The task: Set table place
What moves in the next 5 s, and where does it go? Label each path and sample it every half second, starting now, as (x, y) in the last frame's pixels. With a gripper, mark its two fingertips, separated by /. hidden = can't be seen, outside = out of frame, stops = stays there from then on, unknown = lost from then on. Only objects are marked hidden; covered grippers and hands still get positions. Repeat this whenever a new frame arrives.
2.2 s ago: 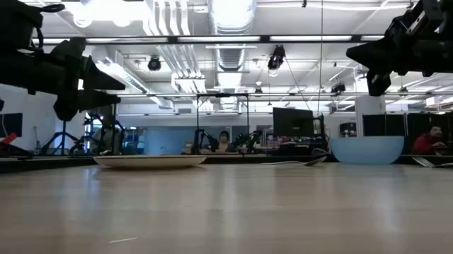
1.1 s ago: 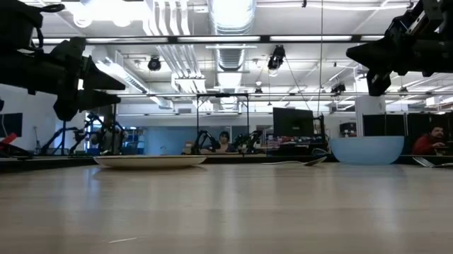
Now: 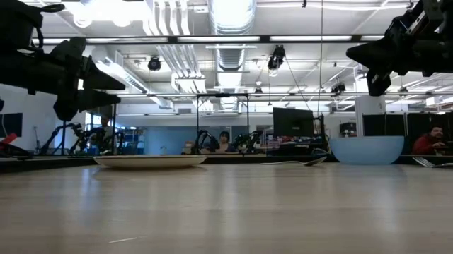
robot's left gripper: (118, 102)/(122, 92) (118, 102)/(122, 92) (118, 102)/(122, 92) (122, 81)/(124, 68) (116, 49)/(115, 32) (115, 48)/(114, 30) (113, 42)/(111, 24) (124, 26)/(124, 25) (148, 20)/(148, 20) (168, 75)/(168, 75) (151, 119)/(151, 119)
robot's right gripper: (347, 54)/(347, 54) (347, 54)/(347, 54) (346, 48)/(345, 48) (358, 7)/(358, 7) outside outside outside (355, 10)/(355, 10) (318, 40)/(318, 40) (303, 53)/(303, 53) (286, 72)/(286, 72)

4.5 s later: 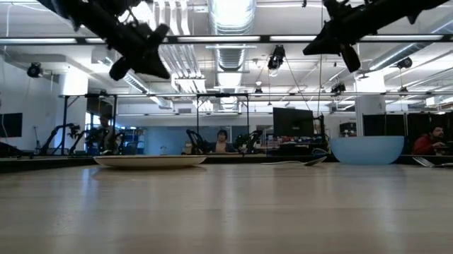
cream plate with brown rim: (150, 162) (150, 162) (150, 162) (150, 162) (150, 162) (163, 162) (189, 163) (209, 164) (228, 166) (239, 166) (237, 169)
robot's left gripper: (168, 75)/(168, 75) (151, 119)/(151, 119) (132, 146)/(132, 146) (133, 151)/(133, 151) (132, 157)/(132, 157) (143, 159)/(143, 159) (164, 160)/(164, 160) (175, 162)/(175, 162) (178, 164)/(178, 164) (180, 164)/(180, 164) (177, 167)/(177, 167)
robot's right gripper: (303, 53)/(303, 53) (286, 72)/(286, 72) (276, 70)/(276, 70) (275, 71)/(275, 71) (279, 78)/(279, 78) (275, 99)/(275, 99) (276, 134)/(276, 134) (282, 152)/(282, 152) (290, 161)/(290, 161) (297, 169)/(297, 169) (303, 171)/(303, 171)

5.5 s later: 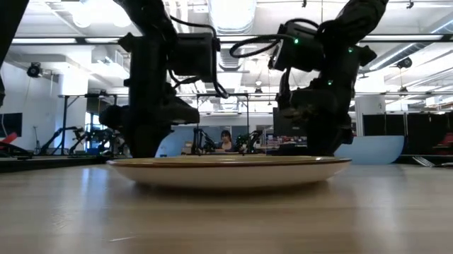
cream plate with brown rim: (229, 172) (225, 177) (233, 179) (241, 180) stops
robot's left gripper: (144, 175)/(144, 175) (135, 178)/(135, 178) (142, 178)/(142, 178) (125, 171)/(125, 171) (198, 84)/(198, 84) (222, 46)/(222, 46) (218, 64)/(218, 64) (209, 74)/(209, 74) stops
robot's right gripper: (313, 174)/(313, 174) (318, 176)/(318, 176) (333, 179)/(333, 179) (336, 170)/(336, 170) (310, 116)/(310, 116) (302, 66)/(302, 66) (329, 113)/(334, 113) (325, 135)/(333, 134) (339, 123)/(347, 119) (351, 144)/(360, 140) (367, 158)/(368, 157)

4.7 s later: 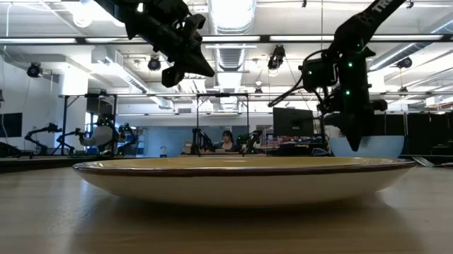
light blue bowl: (367, 150) (370, 148) (338, 122) (302, 94) (277, 86) (258, 101) (239, 116) (243, 131) stops
robot's left gripper: (211, 72)/(211, 72) (211, 74)/(211, 74) (198, 77)/(198, 77) (154, 22)/(154, 22) outside outside outside outside outside outside outside
robot's right gripper: (356, 150)/(363, 146) (365, 157)/(366, 157) (339, 131)/(339, 131) (317, 82)/(317, 82) (300, 59)/(300, 59) (290, 114)/(290, 114) (286, 116)/(281, 116) (304, 66)/(291, 74) (346, 68)/(348, 69) (452, 120)/outside (443, 145)/outside

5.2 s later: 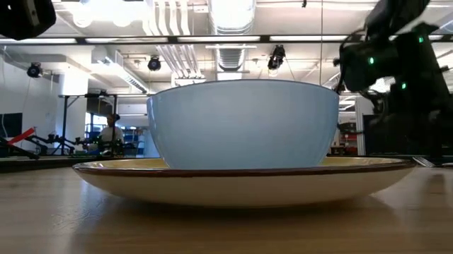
metal fork: (440, 164) (440, 164) (440, 164) (440, 164) (440, 164) (440, 164) (440, 164) (440, 164) (440, 164) (440, 164) (420, 164)
robot's left gripper: outside outside outside outside (113, 9)/(113, 9) (114, 12)/(114, 12) (129, 30)/(129, 30) (126, 34)/(126, 34) (111, 24)/(111, 24) (111, 43)/(111, 43) (100, 44)/(100, 44)
robot's right gripper: (442, 166)/outside (428, 160)/outside (447, 171)/outside (452, 127)/outside (435, 134)/(444, 129) (401, 126)/(401, 126) (414, 124)/(414, 124) (426, 144)/(426, 144) (438, 154)/(438, 153) outside (424, 168)/(424, 168)

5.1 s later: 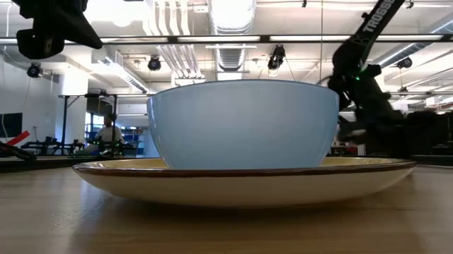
metal fork: (415, 164) (400, 164) (385, 164) (384, 158) (385, 150) (398, 146) (412, 149) (418, 150) (415, 172) (414, 177) (414, 177)
robot's left gripper: (100, 43)/(100, 43) (100, 45)/(100, 45) (100, 46)/(100, 46) (100, 46)/(100, 46) (100, 46)/(100, 46) (98, 48)/(98, 48) (91, 47)/(91, 47) (88, 46)/(88, 46) (82, 45)/(82, 45) (83, 48)/(83, 48) (88, 37)/(88, 37)
robot's right gripper: (408, 168)/(408, 168) (360, 150)/(360, 150) (364, 163)/(364, 163) (352, 171)/(352, 171) (330, 173)/(330, 173) (344, 171)/(344, 171) (354, 176)/(354, 176) (347, 175)/(347, 175) (347, 170)/(347, 170) (357, 144)/(357, 144) (409, 161)/(409, 161)

